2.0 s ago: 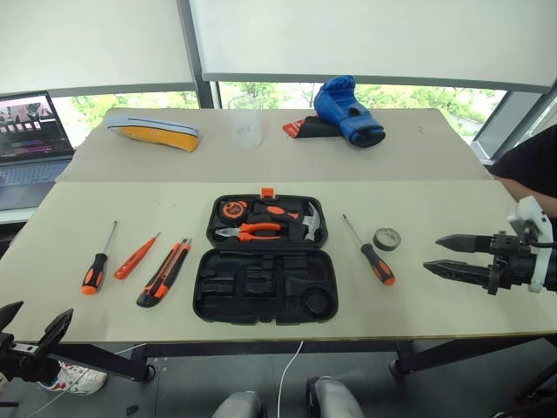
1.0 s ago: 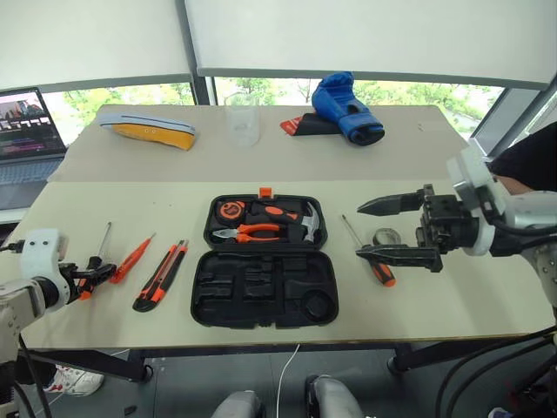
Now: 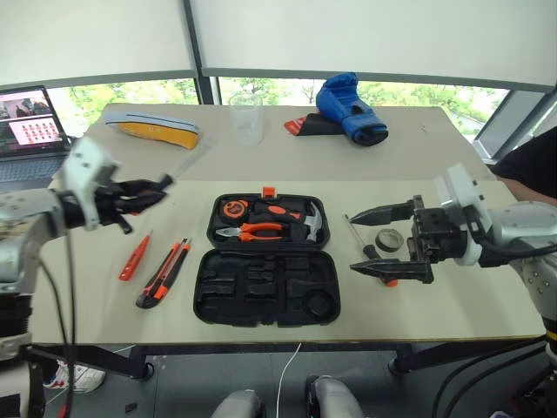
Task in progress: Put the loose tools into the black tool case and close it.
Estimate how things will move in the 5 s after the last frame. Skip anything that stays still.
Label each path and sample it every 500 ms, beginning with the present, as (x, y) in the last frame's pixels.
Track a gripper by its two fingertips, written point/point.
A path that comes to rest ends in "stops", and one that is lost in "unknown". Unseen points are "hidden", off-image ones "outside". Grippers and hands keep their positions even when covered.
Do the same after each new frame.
black and orange flathead screwdriver: (165, 181) (257, 246) (257, 262) (255, 257) (256, 258) (255, 258) (248, 258) stops
black and orange Phillips screwdriver: (370, 253) (370, 253) (370, 253) (370, 253) (370, 253) (370, 253) (370, 253) (362, 240) (289, 248) (282, 263) (276, 267)
left gripper: (160, 183)/(166, 194) (243, 245)/(241, 254) (245, 258)/(242, 267) (250, 251)/(247, 267) (255, 249)/(252, 262) (263, 241)/(262, 253) (277, 212)/(277, 253) (260, 226)/(260, 263) (216, 240)/(211, 280) stops
right gripper: (348, 220)/(349, 266) (347, 236)/(345, 282) (348, 234)/(342, 280) (347, 233)/(341, 278) (350, 232)/(342, 276) (362, 238)/(347, 273) (390, 261)/(361, 273) (379, 252)/(364, 256) (312, 246)/(312, 265) (304, 255)/(305, 276) (298, 254)/(301, 278)

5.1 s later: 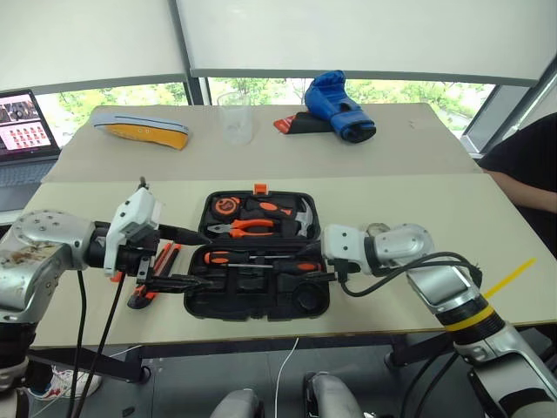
orange voltage tester pen: (131, 258) (131, 258) (131, 258) (131, 258) (131, 258) (128, 260) (119, 264) (136, 267) (229, 267) (230, 275) (232, 275)
left gripper: (211, 241)/(213, 283) (213, 240)/(214, 281) (213, 240)/(214, 281) (190, 244)/(199, 280) (123, 264)/(150, 285) (83, 277)/(114, 285) (122, 253)/(137, 256) (141, 256)/(146, 262) (235, 261)/(230, 273) (236, 269)/(232, 280) (237, 261)/(233, 279)
right gripper: (297, 253)/(300, 279) (285, 253)/(288, 274) (272, 260)/(272, 266) (274, 243)/(272, 258) (282, 213)/(281, 246) (295, 214)/(291, 255) (307, 223)/(298, 266) (317, 228)/(307, 270) (322, 248)/(313, 292) stops

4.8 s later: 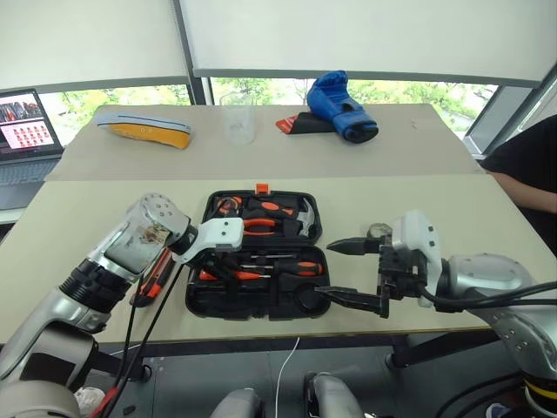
left gripper: (238, 270)/(235, 282) (235, 246)/(231, 273) (238, 263)/(237, 267) (238, 266)/(238, 270) (236, 270)/(235, 273) (228, 267)/(227, 271) (237, 267)/(237, 272) (235, 270)/(234, 274) (241, 273)/(240, 278) (234, 271)/(233, 275) (85, 294)/(118, 310)
right gripper: (326, 247)/(314, 288) (326, 247)/(314, 290) (325, 243)/(312, 286) (320, 247)/(309, 289) (321, 246)/(309, 287) (320, 247)/(308, 288) (321, 250)/(309, 290) (321, 252)/(308, 292) (321, 251)/(307, 292) (320, 251)/(307, 291) (293, 237)/(289, 278)

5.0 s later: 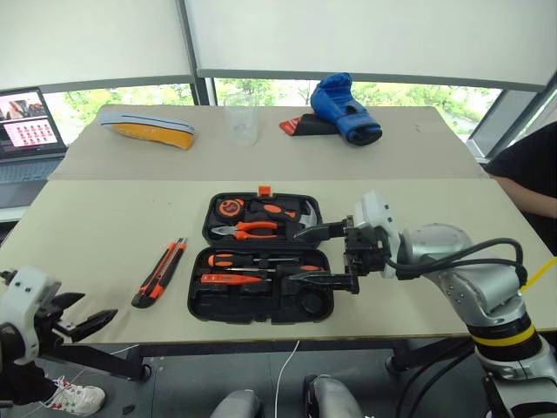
orange and black utility knife: (161, 273) (152, 279) (168, 252) (241, 276) (245, 301) stops
left gripper: (85, 294)/(118, 310) (136, 278)/(163, 293) (162, 249)/(180, 264) (224, 274)/(223, 293) (235, 293)/(231, 317) (241, 277)/(235, 320) (237, 286)/(234, 292) (241, 300)/(238, 305) (245, 293)/(243, 297) (252, 287)/(250, 292) (252, 243)/(245, 272)
right gripper: (293, 237)/(289, 278) (295, 247)/(290, 291) (307, 253)/(302, 296) (326, 263)/(319, 307) (329, 264)/(319, 308) (328, 259)/(317, 303) (327, 261)/(315, 305) (327, 263)/(315, 307) (328, 264)/(316, 307) (328, 263)/(317, 307) (361, 246)/(346, 280)

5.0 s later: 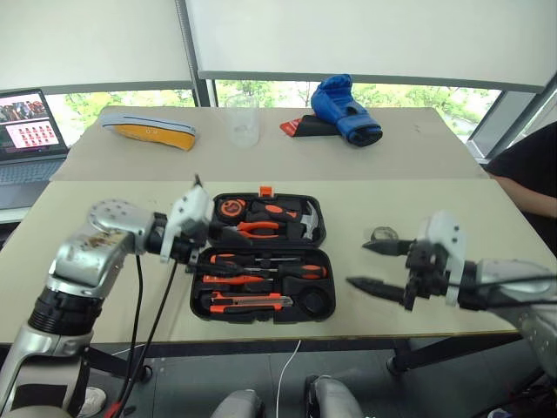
black tool case: (259, 256) (259, 256) (259, 256) (259, 256) (259, 256) (259, 256) (259, 256) (274, 265) (288, 262) (287, 259) (284, 259)
black and orange flathead screwdriver: (248, 258) (248, 258) (248, 258) (248, 258) (248, 258) (248, 258) (248, 258) (258, 271) (273, 265) (273, 262) (271, 261)
black and orange Phillips screwdriver: (273, 269) (273, 269) (273, 269) (273, 269) (273, 269) (273, 269) (273, 269) (289, 280) (303, 277) (302, 274) (299, 273)
orange voltage tester pen: (231, 280) (231, 280) (231, 280) (231, 280) (231, 280) (231, 280) (231, 280) (245, 293) (259, 286) (258, 282) (256, 280)
orange and black utility knife: (246, 302) (243, 303) (243, 303) (243, 303) (243, 303) (243, 303) (243, 303) (260, 318) (271, 310) (270, 306) (268, 305)
roll of black tape: (383, 237) (383, 237) (365, 234) (331, 264) (311, 294) (311, 300) (311, 300) (330, 308) (341, 307) (339, 305) (337, 303)
left gripper: (252, 243)/(245, 272) (288, 216)/(278, 250) (276, 233)/(269, 275) (264, 254)/(256, 301) (258, 263)/(249, 310) (248, 258)/(240, 295) (199, 261)/(197, 270) (212, 263)/(211, 268) (232, 252)/(231, 256) (224, 264)/(223, 269) (219, 266)/(218, 272)
right gripper: (361, 246)/(346, 280) (379, 232)/(359, 253) (360, 232)/(349, 243) (325, 266)/(317, 277) (305, 298)/(303, 321) (306, 285)/(311, 325) (331, 268)/(332, 278) (345, 274)/(345, 279) (356, 276)/(356, 281) (356, 276)/(356, 281) (355, 266)/(352, 272)

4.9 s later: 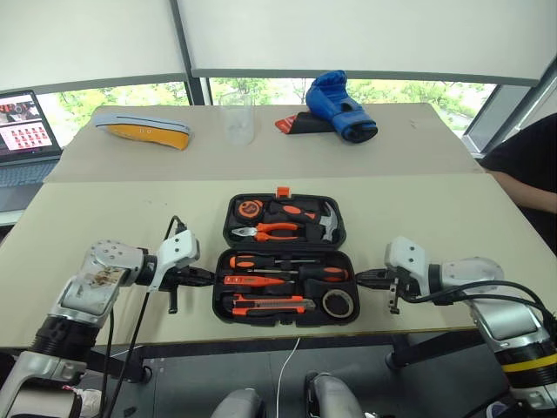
black tool case: (284, 259) (284, 259) (283, 258) (282, 257) (285, 235) (290, 206) (286, 237) (292, 243) (304, 252) (319, 258) (319, 258)
black and orange flathead screwdriver: (271, 261) (271, 261) (270, 261) (268, 260) (271, 244) (276, 224) hidden hidden hidden hidden hidden
black and orange Phillips screwdriver: (299, 273) (299, 273) (298, 272) (297, 270) (299, 254) (302, 233) (298, 236) hidden hidden hidden hidden
orange voltage tester pen: (256, 280) (256, 280) (255, 280) (253, 280) (257, 263) (264, 240) (259, 241) hidden hidden hidden hidden
orange and black utility knife: (268, 305) (268, 305) (267, 304) (265, 303) (269, 284) (275, 259) (268, 260) hidden hidden hidden hidden
roll of black tape: (337, 303) (337, 303) (336, 302) (334, 300) (335, 281) (337, 255) (330, 259) hidden hidden hidden hidden
left gripper: (217, 275)/(216, 280) (227, 230)/(226, 236) (230, 212)/(229, 218) (227, 211)/(226, 216) (228, 194)/(227, 200) (231, 172)/(230, 178) (210, 207)/(218, 223) (229, 206)/(232, 214) (248, 222)/(247, 226) (278, 244)/(277, 249) (306, 242)/(306, 248)
right gripper: (354, 276)/(354, 280) (357, 228)/(343, 236) (351, 209)/(337, 218) (340, 210)/(335, 216) (341, 195)/(340, 200) (350, 173)/(349, 179) (368, 216)/(359, 226) (352, 258)/(348, 265) (350, 280)/(349, 285) (367, 277)/(367, 281) (368, 277)/(368, 280)

